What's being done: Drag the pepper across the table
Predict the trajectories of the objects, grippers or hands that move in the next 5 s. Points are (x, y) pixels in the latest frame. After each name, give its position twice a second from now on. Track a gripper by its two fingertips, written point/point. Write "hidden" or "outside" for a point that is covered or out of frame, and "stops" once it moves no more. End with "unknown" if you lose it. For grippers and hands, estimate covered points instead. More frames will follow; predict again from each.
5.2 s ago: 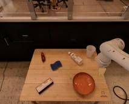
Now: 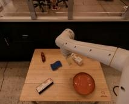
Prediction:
robot's right gripper: (70, 63)/(63, 52) (67, 62)/(59, 51) (64, 61)/(56, 51) (62, 60)/(54, 51) (61, 60)/(52, 50) (59, 59)/(50, 50) (58, 58)/(48, 50) (56, 58)/(47, 50) (55, 58)/(46, 50) (54, 58)/(45, 50) (52, 58)/(43, 51)

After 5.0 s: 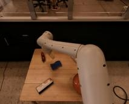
robot's right gripper: (52, 58)/(43, 51) (51, 57)/(41, 51) (49, 57)/(39, 51) (49, 57)/(39, 51) (48, 57)/(38, 52) (48, 57)/(38, 52) (49, 58)/(38, 53) (49, 59)/(39, 54) (49, 59)/(39, 54) (48, 59)/(40, 55) (46, 58)/(43, 56)

